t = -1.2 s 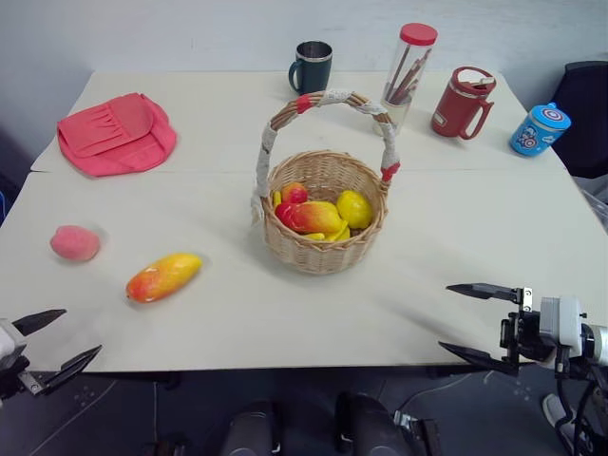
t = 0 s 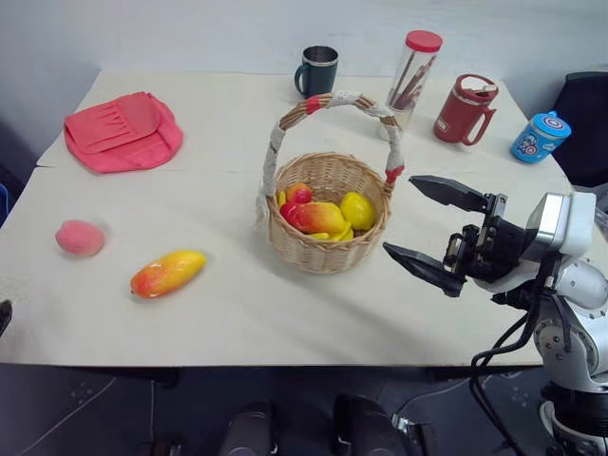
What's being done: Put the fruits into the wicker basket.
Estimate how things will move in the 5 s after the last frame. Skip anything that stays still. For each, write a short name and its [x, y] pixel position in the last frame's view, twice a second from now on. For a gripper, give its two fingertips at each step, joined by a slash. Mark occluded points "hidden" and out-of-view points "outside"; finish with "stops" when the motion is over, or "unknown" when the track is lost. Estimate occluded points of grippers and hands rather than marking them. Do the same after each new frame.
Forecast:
pink peach: [80, 237] [74, 242] [97, 226] [207, 188] [302, 182] [293, 190] [290, 191] [283, 191] [279, 191] [290, 190] hidden
yellow-red mango: [167, 274] [161, 277] [161, 277] [170, 272] hidden [168, 273] [166, 274] [161, 277] [185, 261] [273, 212] [330, 195]
wicker basket with fruit: [329, 198] [322, 197] [322, 196] [327, 195] [324, 195] [326, 195] [324, 195] [318, 195] [314, 194] [322, 191] [315, 189]
left gripper: [9, 300]/[11, 310] [69, 222]/[74, 229] [124, 207]/[131, 219] [233, 166]/[246, 191] [324, 154]/[344, 189] [229, 200]/[246, 231] [51, 288]/[57, 297] [119, 252]/[139, 284] [195, 241]/[208, 278] [278, 194]/[291, 236] [304, 180]/[320, 222]
right gripper: [408, 179]/[383, 244] [393, 195]/[371, 259] [424, 190]/[394, 245] [473, 182]/[431, 225] [466, 200]/[428, 241] [432, 218]/[407, 268] [386, 246]/[379, 313] [385, 248]/[376, 312] [402, 238]/[384, 294] [422, 229]/[394, 278] [417, 211]/[390, 254]

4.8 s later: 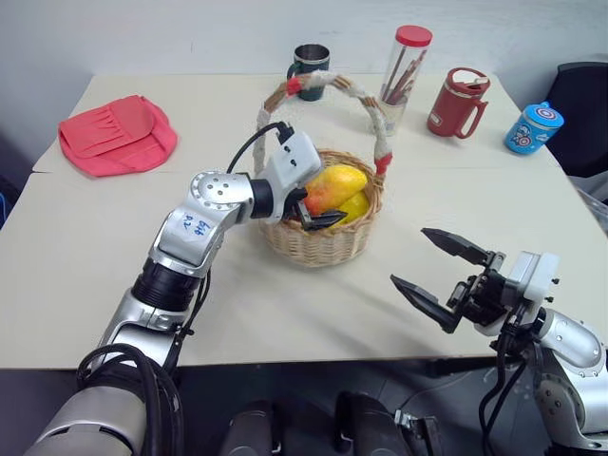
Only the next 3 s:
pink peach: hidden [311, 187] [341, 185] [407, 181] [472, 182] [476, 188] [473, 191]
yellow-red mango: [330, 189] [332, 204] [354, 207] [401, 200] [447, 196] [446, 195] [443, 194]
wicker basket with fruit: [320, 187] [308, 192] [331, 189] [393, 179] [452, 174] [452, 175] [447, 175]
left gripper: [330, 178]/[347, 215] [265, 184]/[280, 232] [205, 194]/[225, 241] [208, 197]/[228, 241] [218, 199]/[236, 241] [206, 224]/[224, 265] [184, 246]/[203, 286]
right gripper: [421, 230]/[390, 276] [412, 183]/[390, 223] [410, 156]/[395, 186] [447, 163]/[436, 180] [483, 171]/[474, 177] [512, 184]/[488, 207] [522, 214]/[496, 254]

